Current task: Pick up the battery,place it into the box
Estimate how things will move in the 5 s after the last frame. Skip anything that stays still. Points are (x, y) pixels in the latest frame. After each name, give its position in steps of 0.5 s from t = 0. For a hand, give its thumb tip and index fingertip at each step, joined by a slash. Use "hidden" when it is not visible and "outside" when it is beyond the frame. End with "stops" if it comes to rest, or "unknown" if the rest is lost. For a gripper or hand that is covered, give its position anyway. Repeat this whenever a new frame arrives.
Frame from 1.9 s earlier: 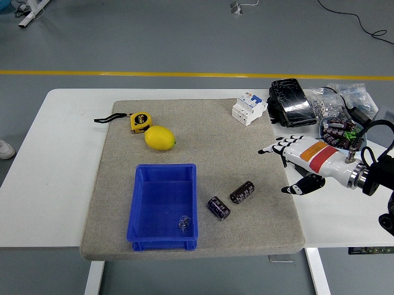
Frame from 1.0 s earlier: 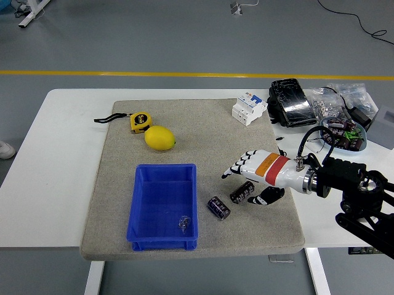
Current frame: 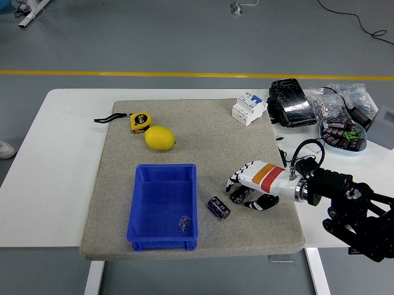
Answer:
long black cylindrical battery: (242, 193) (243, 193) (243, 190) (233, 178) (188, 182) (164, 194) (161, 203) (167, 219) stops
white five-fingered robot hand: (244, 204)/(227, 191) (245, 202)/(230, 192) (245, 198)/(231, 191) (235, 186)/(222, 179) (192, 188)/(175, 182) (169, 199)/(149, 194) (166, 208)/(135, 200) (169, 205)/(132, 183) (227, 181)/(199, 152) (241, 206)/(213, 179) (225, 218)/(193, 190)

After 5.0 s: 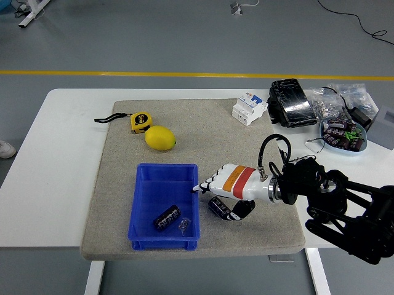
long black cylindrical battery: (167, 218) (178, 220) (174, 218) (170, 217) (170, 217) (177, 220) (174, 219) (172, 218) (173, 218) (180, 219) (182, 219)
short black cylindrical battery: (219, 208) (219, 208) (219, 208) (219, 208) (219, 208) (219, 208) (219, 208) (218, 208) (219, 200) (217, 176) (196, 178)
blue plastic box: (164, 206) (170, 204) (169, 204) (169, 204) (169, 204) (170, 205) (167, 205) (167, 205) (168, 205) (175, 205) (177, 205)
white five-fingered robot hand: (225, 218)/(193, 190) (227, 213)/(197, 186) (230, 206)/(201, 178) (241, 208)/(212, 181) (231, 216)/(204, 189) (229, 218)/(202, 192) (227, 221)/(201, 197) (226, 219)/(206, 200) (227, 211)/(208, 193) (224, 187)/(206, 169) (205, 189)/(183, 170)
human hand on the left: outside outside outside outside (109, 152)/(108, 183) (140, 179)/(130, 213) (143, 187)/(132, 222) (143, 187)/(132, 219) (144, 188)/(133, 217) (150, 187)/(139, 215) (129, 178)/(130, 201)

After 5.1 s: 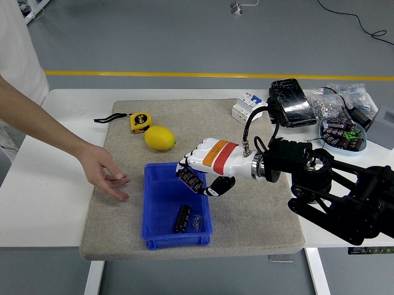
short black cylindrical battery: (190, 179) (189, 208) (188, 225) stops
white five-fingered robot hand: (201, 191)/(177, 172) (197, 216)/(165, 183) (193, 175)/(164, 122) (238, 124)/(238, 66) (279, 123)/(287, 84) (336, 130)/(325, 104) (349, 133)/(337, 111) (355, 135)/(342, 112) (361, 119)/(344, 110) stops

